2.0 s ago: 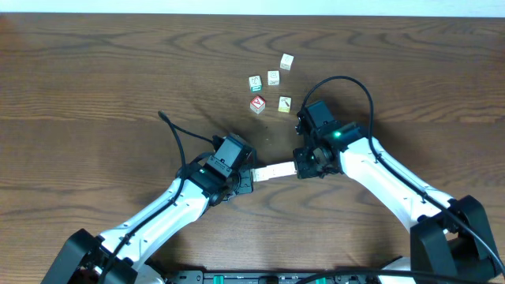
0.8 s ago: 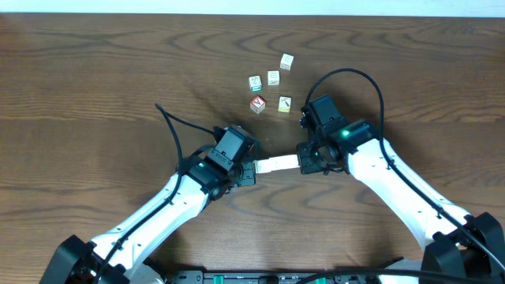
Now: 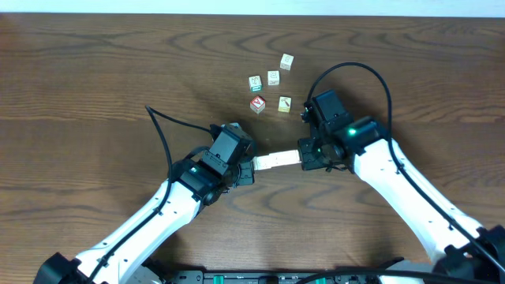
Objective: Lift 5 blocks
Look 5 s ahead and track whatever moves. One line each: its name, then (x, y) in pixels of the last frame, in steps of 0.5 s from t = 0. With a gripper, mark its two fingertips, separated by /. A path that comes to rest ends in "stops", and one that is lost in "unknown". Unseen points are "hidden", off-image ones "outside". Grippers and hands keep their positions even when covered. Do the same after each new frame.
white block with yellow side: (249, 163) (251, 159) (251, 159) (250, 157) (249, 155) (249, 153) (250, 152) stops
white picture block: (264, 162) (266, 158) (266, 157) (265, 155) (265, 153) (266, 152) (266, 150) stops
white block marked 1: (277, 159) (280, 155) (280, 155) (280, 153) (280, 151) (281, 149) stops
white block with teal side: (291, 157) (295, 153) (295, 153) (296, 151) (296, 149) (296, 147) stops
white block marked 3: (305, 156) (310, 152) (310, 152) (311, 150) (311, 148) (312, 146) stops
robot's left gripper: (257, 158)/(258, 158) (259, 153)/(260, 153) (259, 152)/(260, 152) (258, 149)/(260, 149) (258, 149)/(260, 149) (259, 145)/(260, 146) (259, 144)/(261, 144) stops
robot's right gripper: (308, 156)/(308, 156) (312, 153)/(312, 153) (312, 154)/(312, 154) (312, 149)/(312, 149) (313, 150)/(313, 150) (314, 147)/(314, 147) stops

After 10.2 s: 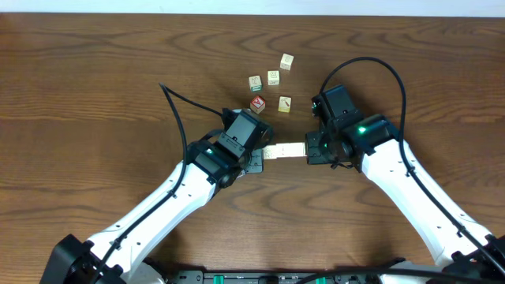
white block with yellow side: (256, 153) (257, 155) (258, 155) (258, 154) (257, 154) (257, 152) (257, 147) stops
robot's left gripper: (263, 146)/(264, 146) (264, 148)/(265, 148) (265, 146)/(266, 146) (264, 147)/(265, 147) (264, 147)/(265, 147) (264, 145)/(265, 146) (263, 140)/(264, 140) stops

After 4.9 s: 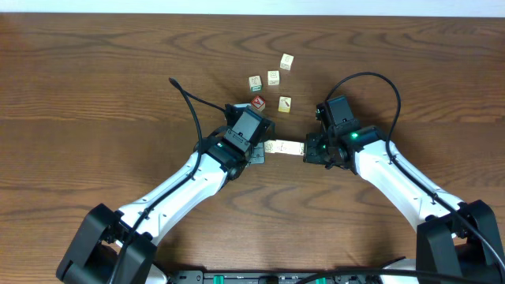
white block with yellow side: (257, 145) (258, 145) (259, 150) (260, 152) (260, 158) (259, 165) (259, 176) (259, 179) (261, 177) stops
white picture block: (270, 146) (271, 146) (271, 151) (272, 153) (273, 157) (271, 164) (271, 175) (271, 179) (273, 177) stops
white block marked 1: (282, 147) (282, 147) (284, 151) (284, 153) (285, 156) (284, 163) (283, 174) (283, 177) (285, 177) stops
white block with teal side: (295, 148) (295, 148) (297, 152) (297, 153) (298, 156) (296, 163) (295, 174) (295, 177) (297, 176) stops
white block marked 3: (308, 150) (308, 150) (309, 154) (310, 154) (310, 156) (309, 163) (307, 174) (307, 177) (309, 177) stops
robot's left gripper: (263, 137)/(265, 137) (264, 137)/(265, 137) (265, 144)/(267, 144) (267, 145)/(268, 145) (269, 153)/(270, 153) (268, 159)/(269, 159) (265, 172)/(266, 172) (262, 177)/(265, 177) (254, 170)/(266, 171) (240, 161)/(258, 162) (222, 118)/(247, 123)
robot's right gripper: (307, 153)/(307, 153) (307, 153)/(307, 153) (308, 156)/(308, 156) (310, 156)/(310, 156) (312, 158)/(312, 158) (311, 166)/(311, 166) (312, 178)/(312, 178) (315, 181)/(316, 180) (319, 178)/(323, 178) (326, 174)/(339, 173) (310, 125)/(344, 125)

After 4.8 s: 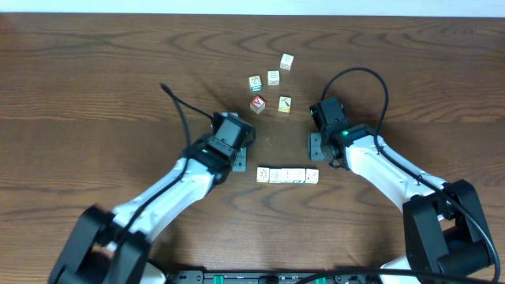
robot's left gripper: (230, 139)/(249, 141) (193, 107)/(222, 114) (89, 165)/(136, 166) (54, 214)/(100, 210) (60, 220)/(106, 216) stops
robot's right gripper: (315, 144)/(341, 144) (315, 114)/(348, 111) (354, 109)/(401, 106) (402, 176)/(457, 179) (407, 203)/(462, 208) (405, 207)/(460, 210) (416, 200)/(466, 208) (410, 163)/(455, 177) (384, 165)/(424, 175) stops

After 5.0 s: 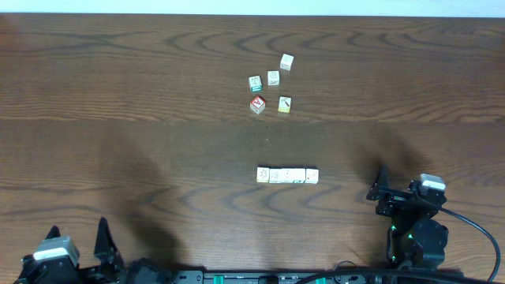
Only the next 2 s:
robot's left gripper: (61, 218)/(107, 213) (103, 166)/(141, 159) (111, 165)/(145, 156) stops

